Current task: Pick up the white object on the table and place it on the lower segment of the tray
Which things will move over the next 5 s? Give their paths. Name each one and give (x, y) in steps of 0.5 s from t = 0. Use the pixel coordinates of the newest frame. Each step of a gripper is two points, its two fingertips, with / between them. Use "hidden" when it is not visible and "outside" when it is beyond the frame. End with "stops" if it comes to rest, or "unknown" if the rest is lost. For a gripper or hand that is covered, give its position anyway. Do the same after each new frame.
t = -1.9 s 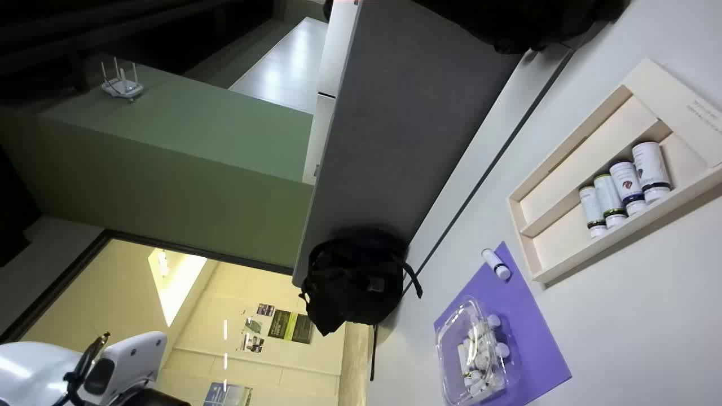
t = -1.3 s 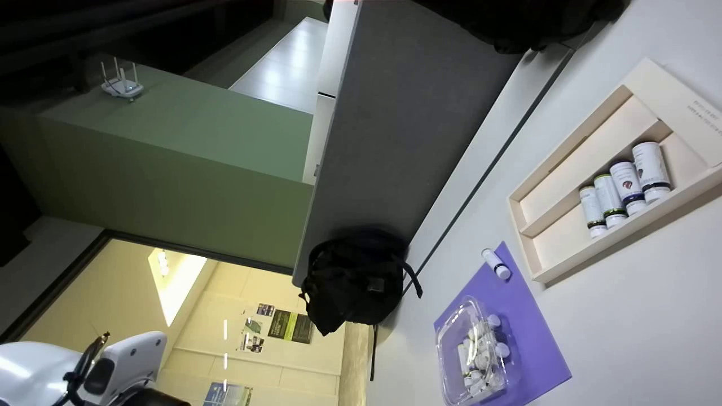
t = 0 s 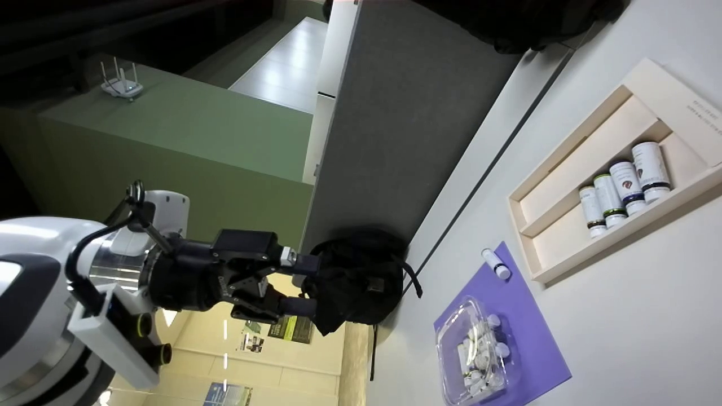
small white bottle with dark band: (496, 264) (496, 264) (496, 264) (496, 264) (496, 264) (496, 264) (496, 264) (496, 257) (506, 238) (512, 228) (512, 229)
gripper: (317, 264)/(315, 305) (329, 245)/(325, 286) (396, 202)/(382, 240) (411, 198)/(396, 235) (420, 195)/(404, 232) (462, 227)/(444, 262) (502, 242)/(482, 274) (497, 239)/(486, 257) (482, 219)/(479, 224) (490, 202)/(477, 222) (500, 211)/(478, 242)

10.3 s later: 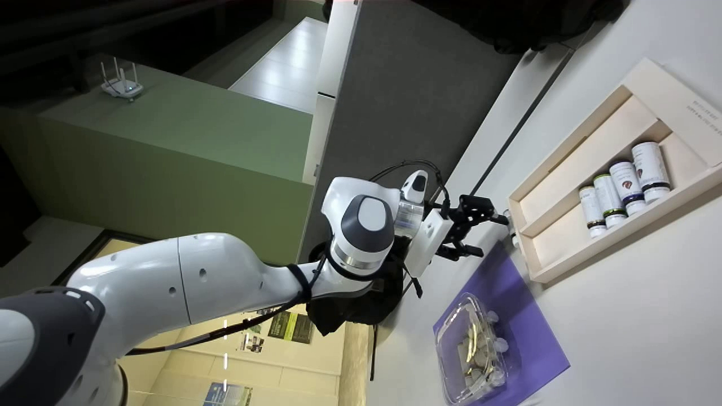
small white bottle with dark band: (512, 229) (513, 230) (514, 231) (516, 232) (525, 233) (517, 225) (510, 217) (511, 209) (547, 231) (565, 237) (574, 228)
wooden divided tray: (624, 176) (625, 175) (625, 174) (630, 171) (650, 158) (654, 155) (658, 152) stops
white bottle with dark green band: (592, 212) (593, 212) (594, 211) (599, 209) (623, 198) (629, 196) (634, 193) stops
white bottle with lime green band: (609, 201) (610, 200) (611, 200) (617, 197) (643, 186) (649, 183) (656, 180) stops
white bottle with blue band and logo: (628, 188) (629, 188) (630, 187) (636, 184) (666, 171) (672, 168) (679, 164) stops
large white bottle: (651, 171) (652, 171) (653, 171) (661, 167) (694, 152) (701, 149) (708, 145) stops
gripper: (504, 221)/(482, 251) (506, 221)/(483, 251) (507, 220)/(484, 250) (511, 221)/(487, 250) (537, 222)/(510, 252) (544, 223)/(525, 243) (522, 215)/(512, 228) (522, 204)/(510, 218) (561, 229)/(545, 243) (580, 232)/(563, 246) (585, 222)/(568, 236)

